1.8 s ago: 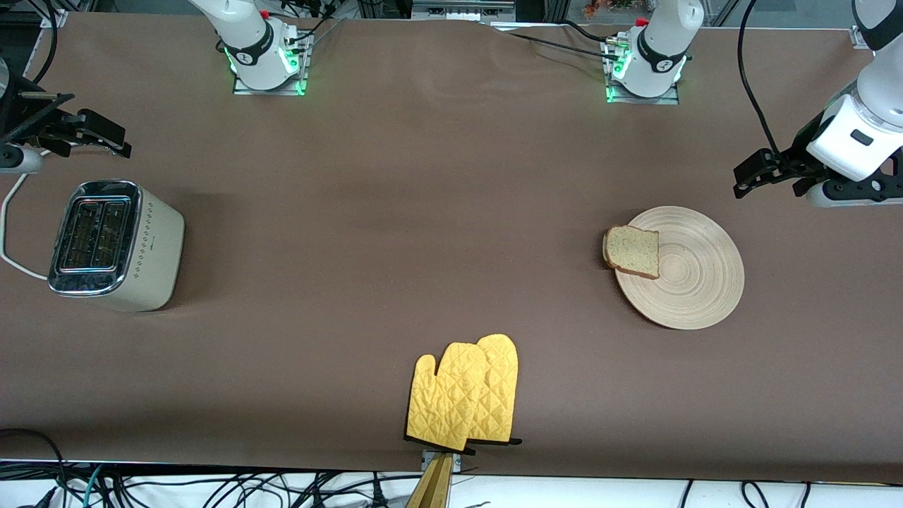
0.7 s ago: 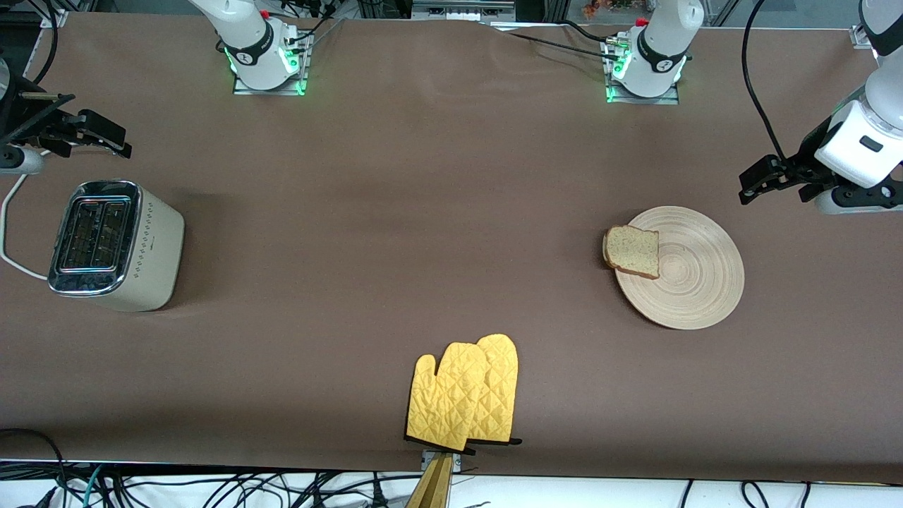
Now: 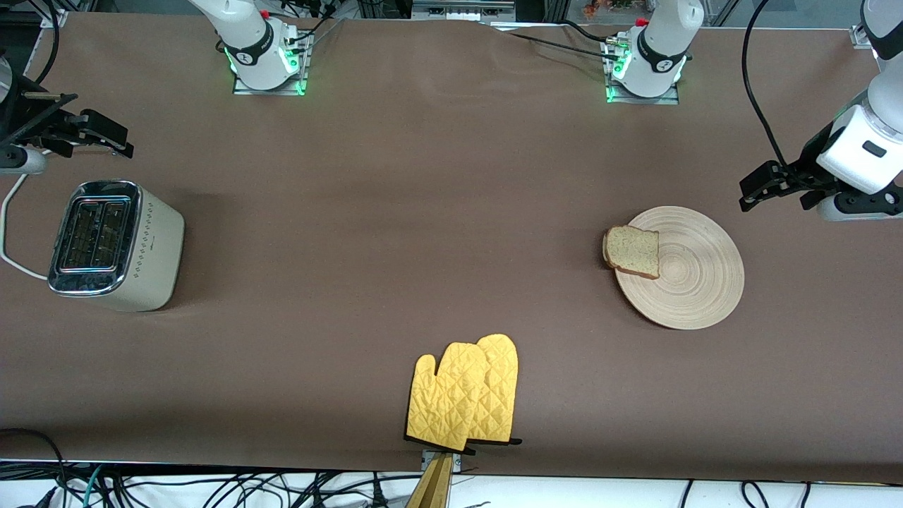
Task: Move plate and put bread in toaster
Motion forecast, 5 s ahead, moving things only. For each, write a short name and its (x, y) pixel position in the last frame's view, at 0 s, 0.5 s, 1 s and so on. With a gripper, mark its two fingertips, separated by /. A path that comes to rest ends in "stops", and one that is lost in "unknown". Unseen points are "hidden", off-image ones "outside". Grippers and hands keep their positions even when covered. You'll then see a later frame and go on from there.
robot's left gripper: (744, 206)/(800, 203) (741, 207)/(797, 204) (741, 207)/(797, 204) (743, 208)/(799, 205) (750, 210)/(809, 207) (752, 204)/(811, 201) (751, 191)/(811, 188) (740, 191)/(799, 189) (742, 194)/(799, 190) (752, 201)/(807, 195) (731, 214)/(781, 209)

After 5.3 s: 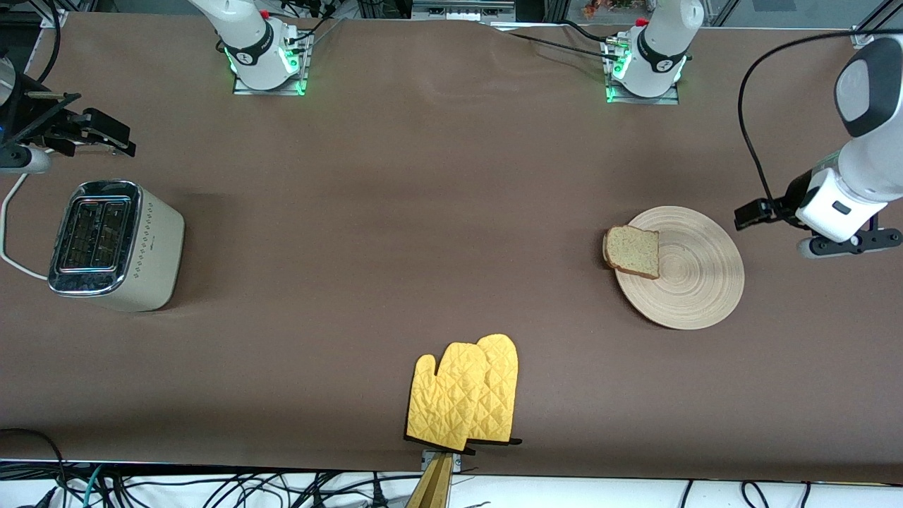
round wooden plate: (679, 268) (679, 268) (679, 268) (679, 268) (679, 268) (679, 268) (667, 264) (656, 259) (644, 254) (594, 270) (545, 282)
slice of bread: (632, 251) (632, 251) (632, 251) (632, 251) (632, 251) (632, 251) (619, 247) (606, 243) (593, 239) (541, 258) (492, 272)
robot's left gripper: (738, 224)/(786, 218) (736, 239)/(778, 236) (736, 240)/(762, 248) (731, 245)/(750, 257) (718, 254)/(732, 264) (708, 259)/(717, 265) (700, 258)/(704, 261) (684, 253)/(686, 255) (681, 247)/(681, 249) (659, 255)/(659, 256) (573, 273)/(574, 273)

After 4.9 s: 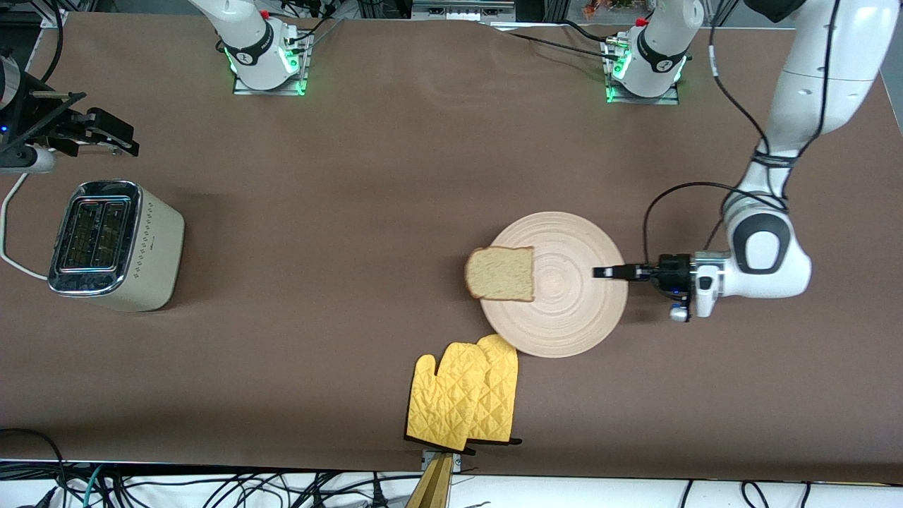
round wooden plate: (555, 284) (515, 275) (476, 266) (443, 259) (444, 261) (431, 258) (436, 265) stops
slice of bread: (501, 274) (464, 266) (426, 258) (396, 251) (398, 251) (386, 248) (391, 256) stops
robot's left gripper: (595, 271)/(596, 272) (519, 268)/(521, 267) (491, 251)/(493, 251) (484, 249)/(486, 250) (484, 254)/(486, 255) (471, 249)/(473, 250) (476, 258)/(479, 259) (476, 259)/(483, 261) (496, 268)/(509, 275) (559, 263)/(576, 277) (647, 264)/(677, 289)
robot's right gripper: (78, 151)/(134, 150) (78, 151)/(134, 150) (78, 151)/(134, 150) (78, 151)/(134, 150) (78, 151)/(134, 150) (78, 151)/(134, 150) (78, 151)/(134, 150) (77, 152)/(132, 151) (94, 166)/(147, 166) (187, 202)/(233, 197) (287, 240)/(319, 240)

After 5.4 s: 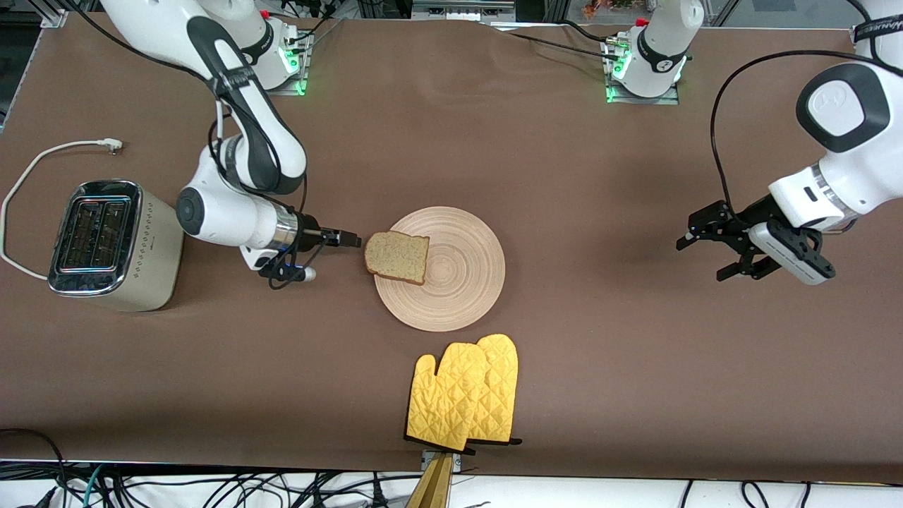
slice of bread: (397, 257) (395, 257) (374, 253) (353, 249) (312, 241) (209, 219) (123, 211) (78, 212) (73, 220) (78, 230) (92, 238)
robot's left gripper: (680, 247)/(717, 275) (713, 207)/(756, 227) (756, 159)/(810, 171) (753, 154)/(807, 154) (765, 163)/(819, 161) (762, 169)/(816, 167) (754, 172)/(809, 172) stops
robot's right gripper: (335, 241)/(359, 243) (359, 250)/(373, 251) (365, 253)/(366, 253) (362, 250)/(363, 250) (286, 237)/(287, 237) (176, 214)/(178, 214) (77, 202)/(79, 202) (34, 199)/(35, 199) (27, 213)/(29, 213) (34, 224)/(36, 225) (31, 231)/(58, 233)

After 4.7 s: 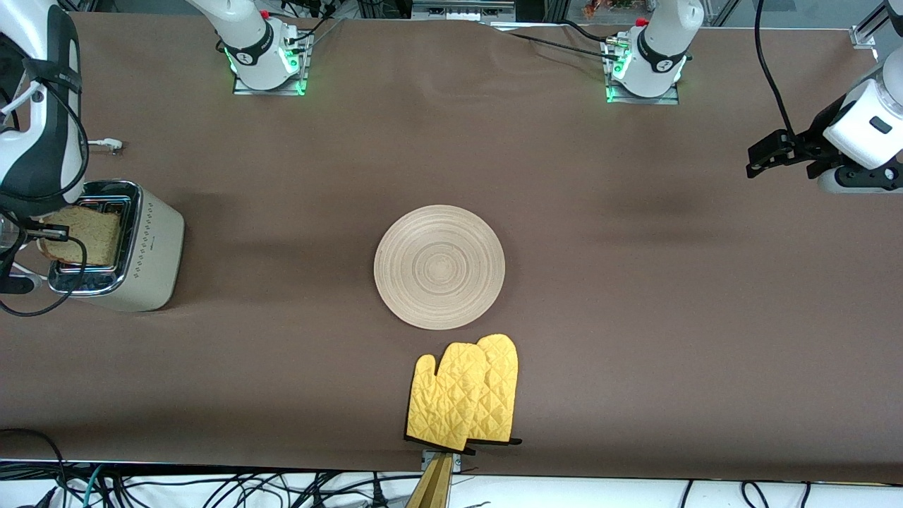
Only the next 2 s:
robot's left gripper: (750, 172)/(806, 172) (748, 171)/(803, 172) (727, 168)/(783, 171) stops
robot's right gripper: (41, 230)/(45, 231) (35, 228)/(81, 232) (42, 209)/(95, 210) (30, 174)/(87, 168) (66, 165)/(121, 168)

